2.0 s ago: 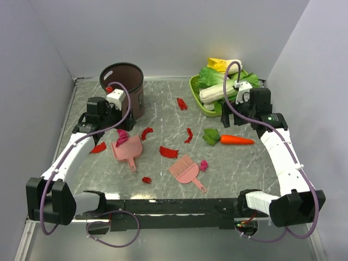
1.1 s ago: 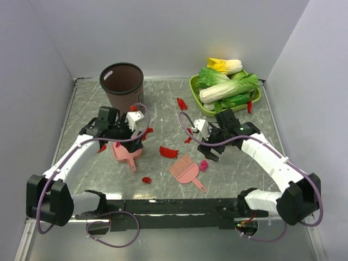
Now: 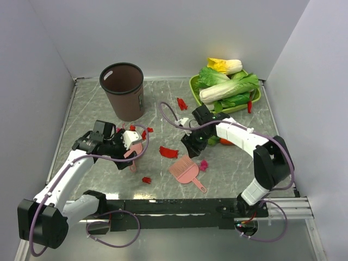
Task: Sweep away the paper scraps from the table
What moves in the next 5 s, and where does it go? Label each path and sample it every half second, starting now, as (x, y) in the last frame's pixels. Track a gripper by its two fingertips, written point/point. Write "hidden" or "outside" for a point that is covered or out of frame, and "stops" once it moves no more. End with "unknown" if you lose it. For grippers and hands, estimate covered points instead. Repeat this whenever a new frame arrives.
pink hand brush: (186, 172) (186, 172) (186, 173) (186, 171) (183, 158) (179, 141) (174, 137) (175, 140) (176, 141) (175, 128) (172, 126)
robot's left gripper: (125, 149)/(133, 164) (123, 148)/(131, 163) (122, 148)/(130, 163) (122, 147)/(130, 162) (129, 145)/(136, 160) (148, 128)/(150, 148) (156, 129)/(155, 144) (166, 129)/(164, 141) (166, 135)/(166, 138) (161, 128)/(161, 128) (157, 130)/(157, 130)
robot's right gripper: (190, 157)/(194, 151) (185, 158)/(190, 154) (186, 161)/(189, 158) (185, 157)/(187, 156) (184, 153)/(184, 153) (179, 128)/(179, 128) (178, 121)/(178, 121) (177, 122)/(177, 122) (178, 123)/(178, 123) (183, 111)/(187, 107) (195, 112)/(203, 98)

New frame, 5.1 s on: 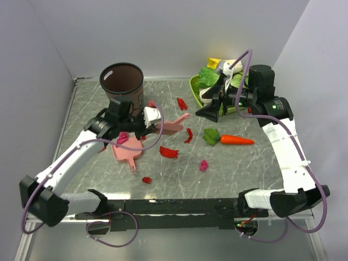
pink hand brush: (171, 126) (171, 130) (170, 130) (169, 130) (169, 130) (170, 131) (173, 131) (185, 134) (192, 130) stops
pink dustpan: (127, 151) (127, 151) (127, 151) (127, 151) (127, 151) (127, 151) (127, 151) (127, 151) (127, 151) (129, 153) (134, 154)
robot's left gripper: (157, 130)/(157, 130) (156, 134)/(156, 134) (155, 133)/(155, 133) (155, 133)/(155, 133) (155, 133)/(155, 133) (155, 133)/(155, 133) (150, 123)/(155, 138) (138, 144)/(147, 153) (140, 153)/(144, 156) (141, 159)/(142, 159) (142, 159)/(142, 160)
robot's right gripper: (195, 112)/(201, 97) (190, 129)/(192, 114) (180, 131)/(181, 118) (181, 130)/(182, 120) (179, 130)/(180, 123) (179, 128)/(179, 125) (182, 125)/(182, 124) (197, 132)/(197, 131) (202, 127)/(203, 127) stops

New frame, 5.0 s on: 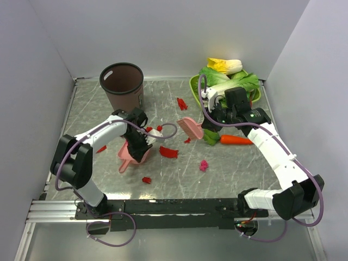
pink dustpan: (133, 154) (137, 151) (129, 159) (132, 160) (132, 159) (133, 159) (136, 156) (141, 152) (143, 153) stops
long magenta paper scrap: hidden hidden hidden hidden (135, 136) (136, 136) (139, 135) (143, 132) stops
robot's left gripper: (140, 162)/(141, 162) (142, 159)/(142, 159) (133, 164)/(133, 169) (126, 149)/(133, 161) (114, 153)/(122, 158) (120, 151)/(124, 153) (123, 150)/(124, 151) (130, 143)/(133, 145) (124, 146)/(135, 159) (124, 163)/(131, 172) (126, 164)/(131, 169)

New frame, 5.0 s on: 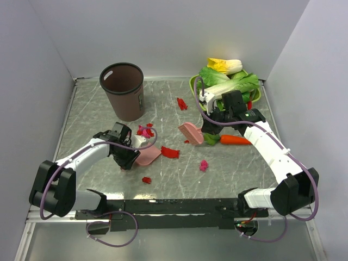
pink hand brush: (193, 133) (196, 134) (195, 139) (175, 151) (147, 166) (141, 174) (156, 163) (181, 141) (195, 120) (193, 126) (198, 118)
pink dustpan: (143, 154) (139, 158) (124, 160) (103, 151) (96, 145) (101, 144) (110, 153) (139, 164) (151, 161) (154, 158) (158, 155)
wide red paper scrap: (170, 152) (172, 150) (172, 150) (172, 150) (172, 151) (172, 151) (173, 151) (175, 150) stops
small red paper scrap: (146, 180) (146, 180) (145, 182) (141, 187) (141, 187) hidden hidden hidden (194, 127) (187, 131) (191, 130)
robot's left gripper: (127, 164)/(131, 169) (122, 165)/(124, 168) (106, 170)/(106, 174) (79, 157)/(82, 160) (77, 158)/(81, 160) (83, 160)/(87, 162) (93, 165)/(96, 167) (120, 167)/(121, 170) (133, 163)/(135, 166) (135, 163)/(137, 166) (138, 158)/(143, 167)
robot's right gripper: (202, 130)/(202, 129) (204, 130)/(205, 129) (209, 141)/(209, 141) (184, 139)/(184, 138) (154, 155)/(154, 154) (149, 162)/(149, 162) (170, 145)/(170, 145) (190, 133)/(191, 132) (196, 116)/(196, 116) (202, 117)/(202, 117) (205, 112)/(206, 112)

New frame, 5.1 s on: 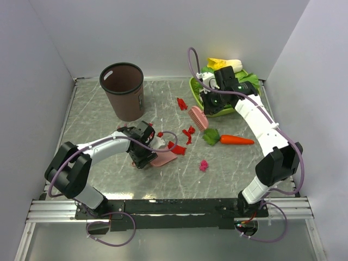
pink hand brush: (199, 117) (201, 118) (190, 126) (180, 137) (190, 136) (200, 162) (194, 149) (202, 146) (206, 149) (182, 143) (182, 109)
pink dustpan: (158, 155) (158, 154) (159, 152) (165, 151) (163, 153) (157, 159) (155, 161) (154, 162) (159, 160) (168, 156) (165, 154)
wide red paper scrap: (177, 148) (177, 148) (176, 151) (172, 155) (162, 159) (157, 165) (155, 167) (155, 168) (159, 165) (166, 160) (163, 159)
thin curved red paper scrap: (188, 136) (188, 136) (181, 142) (170, 151) hidden hidden hidden hidden hidden hidden hidden
magenta paper ball: (204, 165) (204, 165) (204, 165) (204, 165) (204, 165) hidden (204, 159) (203, 158) (195, 159) (176, 161) (172, 160)
robot's left gripper: (138, 158)/(143, 168) (136, 163)/(138, 167) (134, 163)/(136, 167) (144, 156)/(145, 160) (142, 159)/(144, 163) (133, 164)/(134, 168) (131, 166)/(133, 170) (129, 168)/(130, 172) (133, 165)/(134, 169) (145, 161)/(147, 165) (143, 163)/(145, 166)
robot's right gripper: (205, 113)/(206, 112) (206, 111)/(207, 111) (195, 119)/(195, 118) (182, 131)/(182, 130) (199, 128)/(199, 127) (211, 156)/(211, 156) (194, 141)/(194, 140) (211, 141)/(212, 140) (212, 143)/(212, 143) (186, 135)/(186, 134) (188, 108)/(188, 108)

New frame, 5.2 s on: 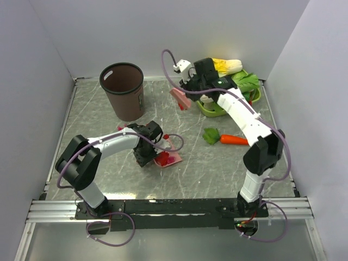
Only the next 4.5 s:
pink hand brush: (182, 97) (180, 104) (177, 119) (184, 123) (191, 123) stops
pink dustpan: (164, 153) (164, 152) (164, 151) (164, 150) (163, 146) (157, 130) (149, 97) (131, 55) (99, 47) (96, 53)
wide red paper scrap: (162, 158) (162, 157) (162, 156) (162, 155) (161, 152) (155, 136) (147, 105) (133, 67) (104, 60) (98, 69)
crumpled red paper scrap: (182, 104) (178, 117) (173, 132) (172, 139) (179, 135) (182, 134) stops
magenta paper ball: (171, 159) (171, 158) (171, 156) (171, 155) (169, 152) (163, 136) (156, 105) (139, 64) (109, 55) (102, 66)
robot's left gripper: (141, 163)/(143, 166) (139, 163)/(141, 167) (141, 162)/(143, 165) (142, 160)/(144, 163) (141, 156)/(143, 160) (135, 147)/(138, 151) (130, 118)/(133, 122) (114, 81)/(119, 84) (83, 74)/(88, 76) (71, 71)/(75, 75)
robot's right gripper: (187, 96)/(187, 95) (182, 87)/(183, 87) (184, 112)/(184, 112) (191, 117)/(192, 117) (198, 119)/(199, 119) stops

